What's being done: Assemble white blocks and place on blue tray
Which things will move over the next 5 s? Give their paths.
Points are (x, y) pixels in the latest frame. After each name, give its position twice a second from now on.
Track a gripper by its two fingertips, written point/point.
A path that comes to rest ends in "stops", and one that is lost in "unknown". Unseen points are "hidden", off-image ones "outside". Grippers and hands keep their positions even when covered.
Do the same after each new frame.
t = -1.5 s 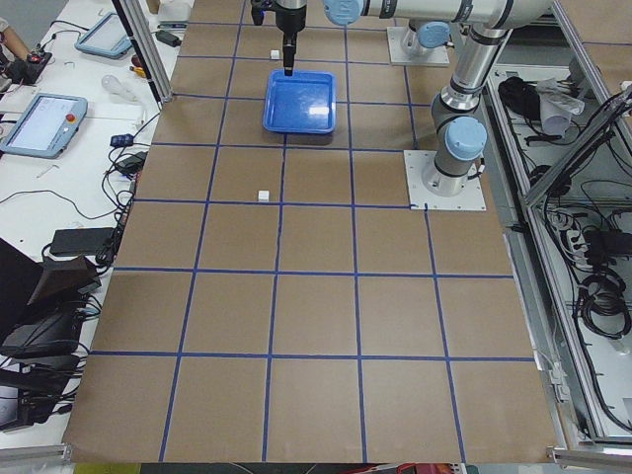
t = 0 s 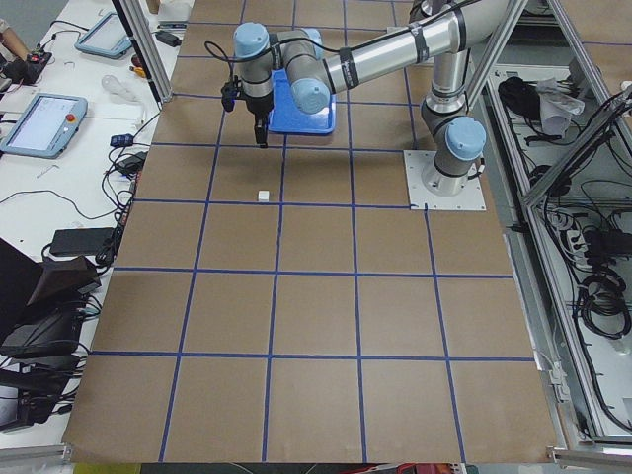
small white block: (264, 196) (264, 196) (264, 196) (263, 196) (263, 196) (263, 194) (265, 147) hidden hidden hidden hidden
robot's left gripper: (265, 146)/(267, 124) (261, 186)/(263, 166) (257, 204)/(261, 183) (260, 209)/(264, 188) (263, 205)/(264, 194) (262, 200)/(263, 192) (263, 152)/(265, 144) (280, 110)/(281, 102) (298, 97)/(297, 91) (301, 104)/(300, 98) (303, 105)/(303, 99)
robot's right gripper: outside outside (291, 4)/outside (288, 13)/(274, 7) (290, 22)/(273, 17) (288, 30)/(271, 29) (289, 38)/(270, 38) (284, 46)/(265, 46) (284, 53)/(265, 53) (285, 55)/(266, 55) (286, 57)/(268, 57)

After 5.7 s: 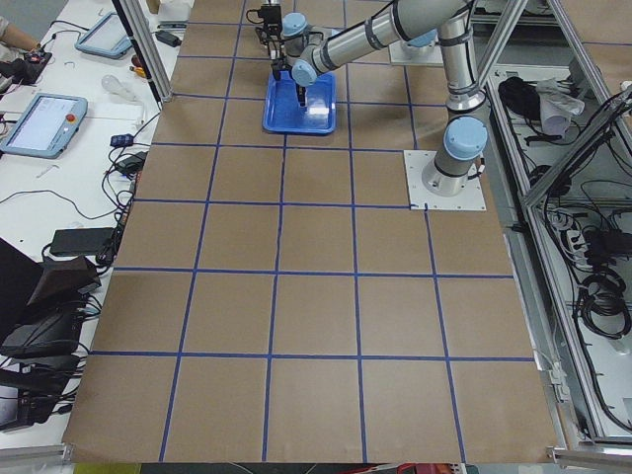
robot's right gripper: (283, 59)/(273, 60) (281, 58)/(274, 58) (282, 50)/(273, 50) (292, 65)/(283, 65) (301, 78)/(292, 79) (307, 88)/(299, 89) (309, 96)/(301, 96) (310, 98)/(302, 98) stops

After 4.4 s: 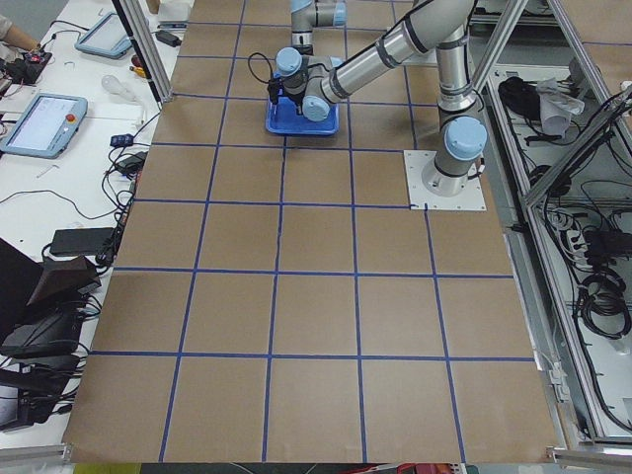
robot's left gripper: (302, 109)/(302, 109) (302, 110)/(302, 109) (303, 110)/(303, 110) (303, 110)/(303, 110) (304, 109)/(304, 109) (304, 109)/(304, 109) (295, 106)/(295, 106) (282, 97)/(282, 97) (279, 91)/(279, 91) (287, 76)/(288, 75) (290, 77)/(293, 65)
robot's right gripper: (312, 100)/(304, 101) (312, 100)/(303, 101) (314, 101)/(303, 101) (319, 98)/(298, 98) (314, 83)/(294, 80) (305, 53)/(290, 47) (297, 8)/(292, 0) outside outside stops

